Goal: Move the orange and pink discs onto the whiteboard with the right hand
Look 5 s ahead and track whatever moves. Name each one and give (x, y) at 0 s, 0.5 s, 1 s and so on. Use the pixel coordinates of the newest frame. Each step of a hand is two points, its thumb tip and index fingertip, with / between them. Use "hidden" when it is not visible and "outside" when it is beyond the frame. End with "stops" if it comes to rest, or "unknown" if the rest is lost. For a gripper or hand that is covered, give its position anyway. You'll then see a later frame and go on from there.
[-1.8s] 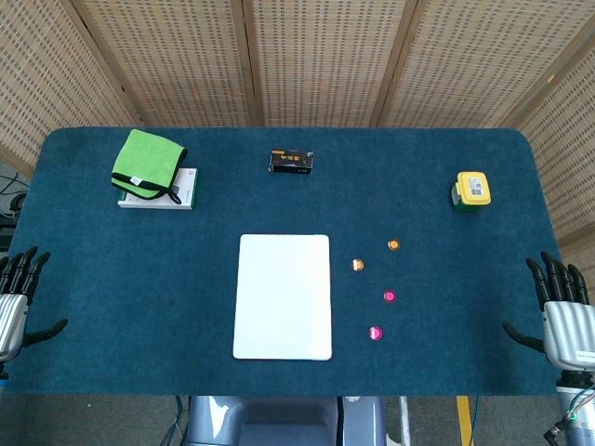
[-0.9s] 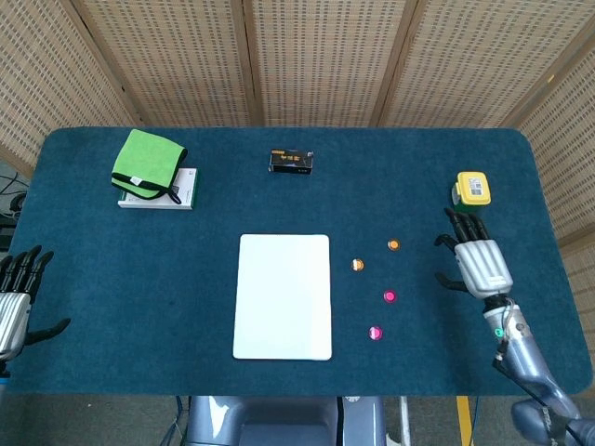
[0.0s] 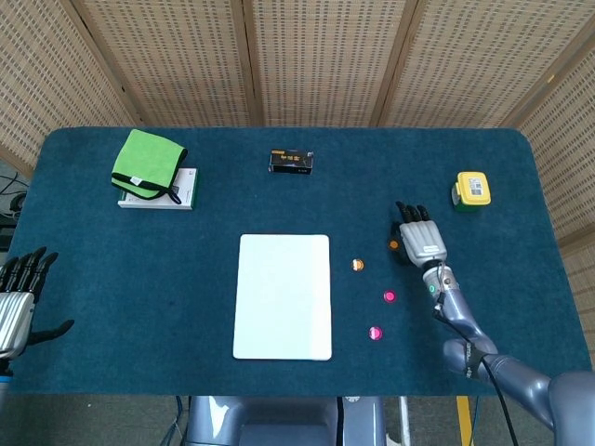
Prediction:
orange disc: (393, 244) (393, 244) (393, 243) (383, 244) (329, 254) (286, 271) (280, 279) stops
orange disc: (357, 265) (357, 265) (357, 265) (357, 265) (357, 265) (357, 265) hidden hidden (357, 265) (356, 265) (342, 273)
right robot hand: (395, 252)/(391, 236) (393, 251)/(390, 237) (393, 250)/(391, 238) (385, 251)/(382, 238) (330, 261)/(325, 247) (289, 281)/(277, 259) (313, 282)/(299, 252) (349, 274)/(338, 247) (357, 271)/(351, 256) (357, 272)/(352, 259) (344, 279)/(338, 266)

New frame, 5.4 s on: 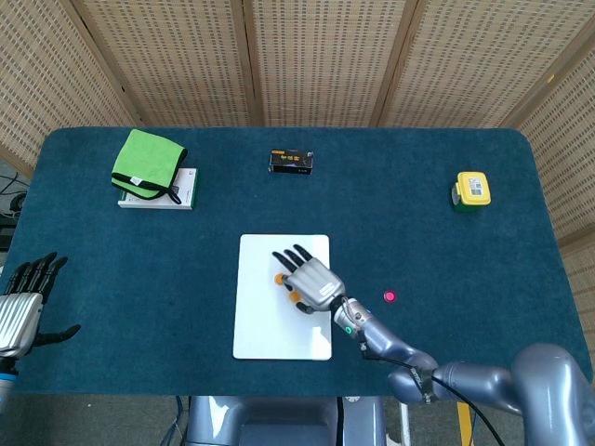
orange disc: (295, 296) (277, 303) stops
pink disc: (390, 296) (390, 296) hidden hidden (390, 296) (390, 296) (391, 298) (369, 287) (342, 273) (316, 276) (314, 275)
right robot hand: (297, 304)/(289, 290) (282, 310)/(260, 279) (322, 299)/(300, 263) (364, 296)/(352, 268) (392, 306)/(387, 283) (387, 304)/(382, 287) (390, 305)/(386, 290) (369, 295)/(365, 280) (341, 282)/(337, 266) (316, 284)/(312, 269) (317, 286)/(308, 261)

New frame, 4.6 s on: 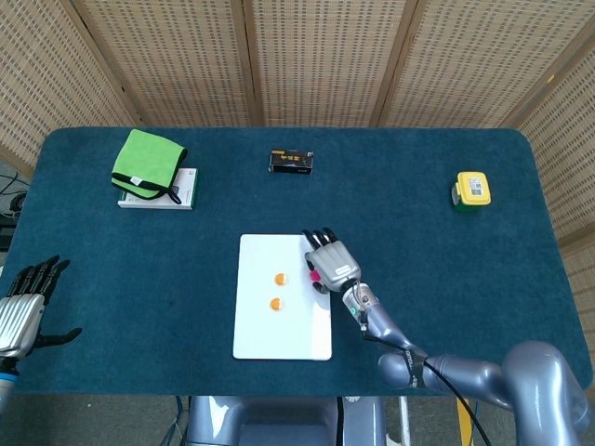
pink disc: hidden hidden (375, 333) (375, 333) (375, 333) (375, 333) (375, 333) (375, 334) (362, 323) (335, 311) (312, 305)
right robot hand: (314, 283)/(311, 269) (318, 287)/(308, 259) (352, 302)/(337, 269) (383, 336)/(366, 305) (388, 346)/(370, 316) (383, 343)/(367, 317) (380, 342)/(369, 322) (379, 343)/(370, 326) (367, 330)/(357, 314) (340, 319)/(331, 303) (314, 312)/(308, 297)

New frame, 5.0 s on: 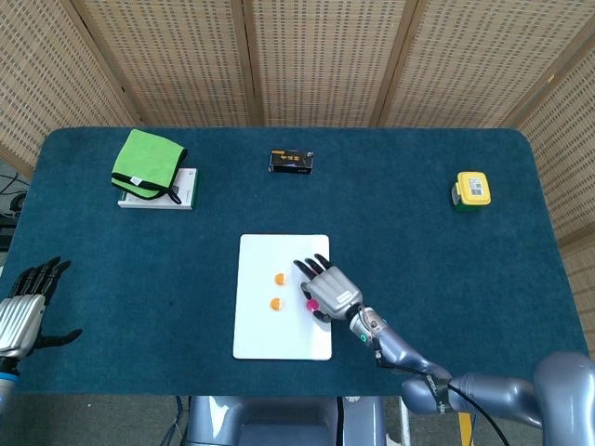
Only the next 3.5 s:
right robot hand: (314, 312)/(308, 297) (320, 309)/(312, 295) (318, 308)/(311, 294) (315, 309)/(309, 294) (312, 309)/(306, 294) (309, 308)/(302, 292) (309, 307)/(299, 290) (358, 287)/(339, 238)

